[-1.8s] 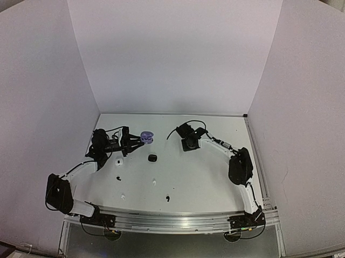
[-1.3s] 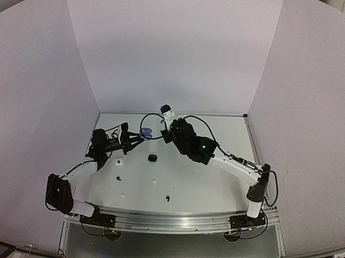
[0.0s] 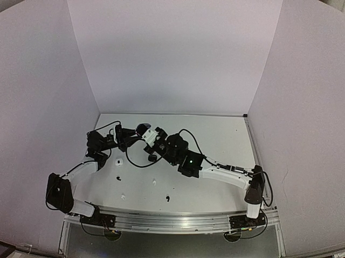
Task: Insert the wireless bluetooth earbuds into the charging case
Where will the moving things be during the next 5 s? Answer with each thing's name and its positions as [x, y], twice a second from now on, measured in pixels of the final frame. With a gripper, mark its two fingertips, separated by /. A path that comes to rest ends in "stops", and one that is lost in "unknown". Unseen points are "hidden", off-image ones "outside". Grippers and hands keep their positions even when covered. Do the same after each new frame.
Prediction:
right gripper: [144, 132]/[146, 131] [150, 129]/[151, 128] [147, 132]/[148, 131] [145, 131]/[147, 130] [144, 132]/[146, 131] [144, 131]/[146, 130] [144, 131]/[146, 130] [144, 129]/[147, 127] [144, 127]/[147, 122] [144, 124]/[148, 118] [141, 130]/[144, 123]

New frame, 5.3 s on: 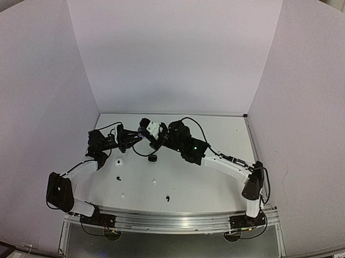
right gripper: [140, 133]/[143, 126] [139, 135]/[142, 129] [141, 134]/[143, 129] [142, 132]/[144, 128] [144, 131]/[145, 127] [142, 131]/[143, 127] [142, 128]/[145, 123] [146, 128]/[149, 125] [144, 130]/[146, 127] stops

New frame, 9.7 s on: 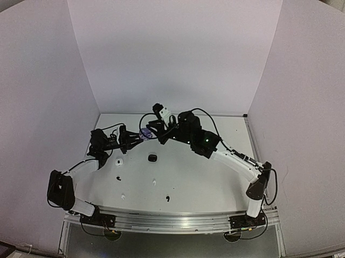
purple charging case: [146, 134] [147, 142] [146, 141] [146, 138] [146, 137] [145, 137] [158, 139] [190, 146] [206, 153] stops
left gripper: [142, 134]/[143, 141] [143, 140]/[144, 147] [143, 139]/[144, 145] [143, 136]/[144, 142] [142, 135]/[144, 141] [142, 134]/[144, 142] [142, 132]/[143, 145] [140, 133]/[142, 147] [140, 136]/[143, 150] stops
right gripper: [146, 126]/[149, 122] [146, 133]/[148, 131] [146, 137]/[148, 134] [146, 141]/[148, 137] [147, 142]/[148, 139] [147, 142]/[148, 139] [160, 143]/[161, 141] [191, 149]/[191, 147] [207, 156]/[207, 153] [207, 157]/[207, 154] [208, 152]/[207, 149]

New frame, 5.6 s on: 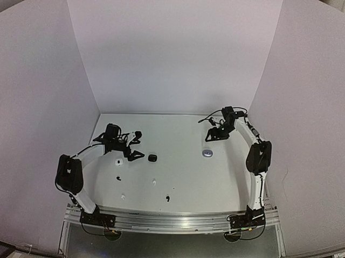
black charging case: [153, 158] [153, 158] [153, 159] [154, 159] [153, 156] [151, 148] [151, 146] [150, 144] [150, 145] [154, 146] [151, 145]
left gripper: [141, 142]/[145, 155] [143, 152]/[147, 163] [147, 154]/[151, 163] [151, 156]/[154, 163] [151, 153]/[153, 160] [149, 145]/[151, 153] [150, 143]/[150, 150] [150, 141]/[150, 148] [148, 141]/[149, 150] [143, 137]/[144, 156] [144, 139]/[144, 152]
right gripper: [206, 141]/[205, 139] [191, 141]/[190, 139] [190, 144]/[189, 141] [188, 146]/[188, 144] [182, 145]/[181, 143] [170, 141]/[170, 139] [161, 144]/[160, 141] [152, 147]/[151, 144] [151, 149]/[150, 145] [153, 151]/[155, 147] [151, 149]/[151, 144]

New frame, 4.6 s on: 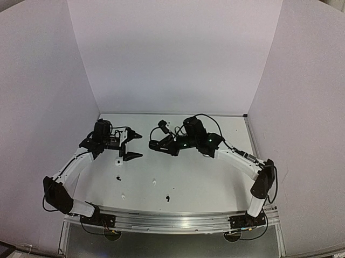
black charging case: [154, 145] [150, 145] [147, 144] [146, 143] [146, 143] [146, 145] stops
left gripper: [142, 137]/[143, 155] [144, 140]/[144, 152] [145, 141]/[144, 149] [144, 141]/[145, 148] [144, 142]/[145, 148] [144, 143]/[144, 150] stops
right gripper: [154, 149]/[155, 145] [150, 149]/[151, 144] [147, 148]/[148, 143] [146, 147]/[147, 142] [146, 147]/[147, 141] [146, 148]/[148, 139] [147, 148]/[149, 136] [148, 144]/[153, 133] [148, 141]/[155, 131] [146, 146]/[149, 138] [144, 149]/[145, 144]

